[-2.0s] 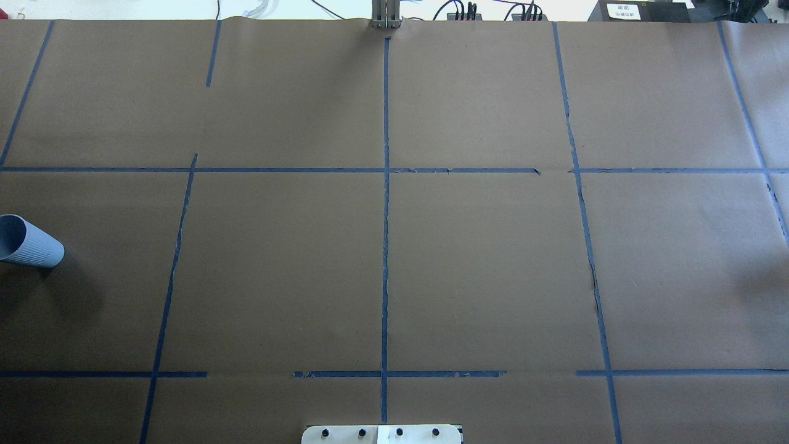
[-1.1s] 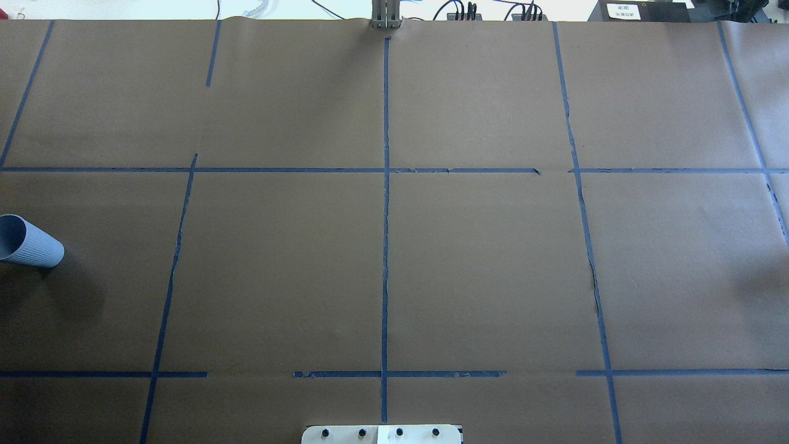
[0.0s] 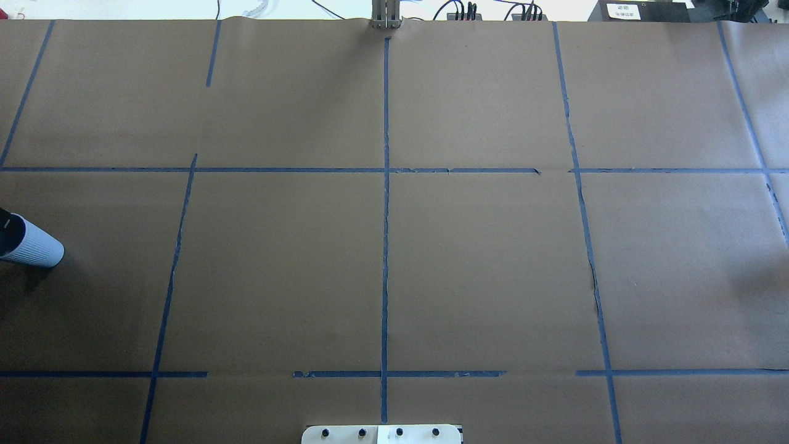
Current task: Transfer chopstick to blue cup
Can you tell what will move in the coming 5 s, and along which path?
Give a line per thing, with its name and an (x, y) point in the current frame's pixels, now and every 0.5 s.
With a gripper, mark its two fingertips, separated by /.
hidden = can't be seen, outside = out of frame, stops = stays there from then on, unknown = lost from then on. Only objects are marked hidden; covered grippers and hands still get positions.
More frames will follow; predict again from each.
blue cup: (27, 242) (44, 226) (133, 183) (323, 211) (382, 229) (390, 238) stops
robot's left gripper: outside/(13, 231) (20, 226)/(25, 226) (120, 186)/(121, 186) (304, 214)/(306, 214) (365, 234)/(367, 234) (370, 239)/(372, 240) (359, 235)/(387, 237) (311, 182)/(363, 180) (267, 163)/(318, 158) (262, 162)/(313, 157) (261, 160)/(313, 155)

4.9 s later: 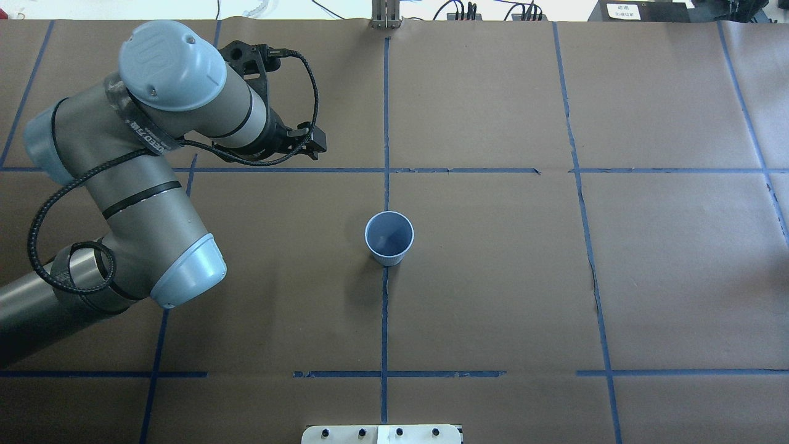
pink chopstick: hidden hidden hidden hidden hidden hidden hidden (573, 155) (489, 173) (412, 195) (402, 214)
robot's left gripper: (262, 160)/(314, 155) (252, 164)/(304, 158) (251, 165)/(303, 159) (251, 164)/(304, 157) (251, 163)/(304, 156) (251, 164)/(304, 156) (249, 160)/(302, 152) (242, 155)/(295, 147) (238, 151)/(290, 142) stops
robot's right gripper: outside outside outside outside outside outside outside (650, 147)/(655, 151) (473, 183)/(478, 186) (413, 192)/(419, 195) (403, 213)/(409, 216)

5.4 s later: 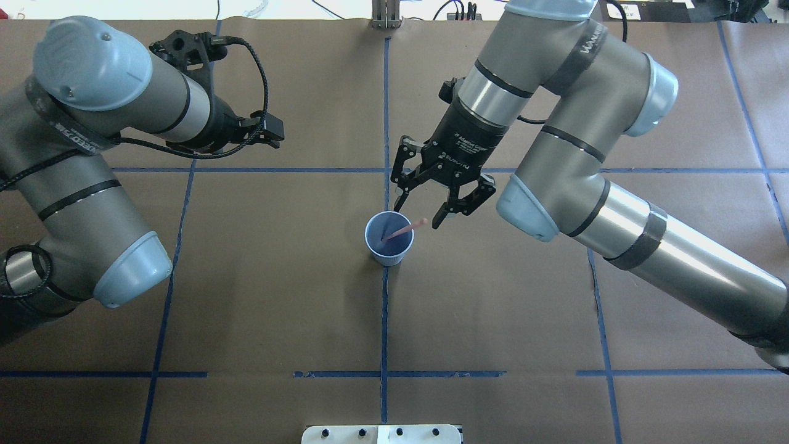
robot's left gripper: (221, 149)/(272, 142) (115, 131)/(167, 139) outside/(5, 141) outside outside outside outside outside outside outside outside
robot's right gripper: (403, 208)/(434, 222) (557, 143)/(602, 169) (735, 139)/(781, 145) outside outside outside outside outside outside outside outside

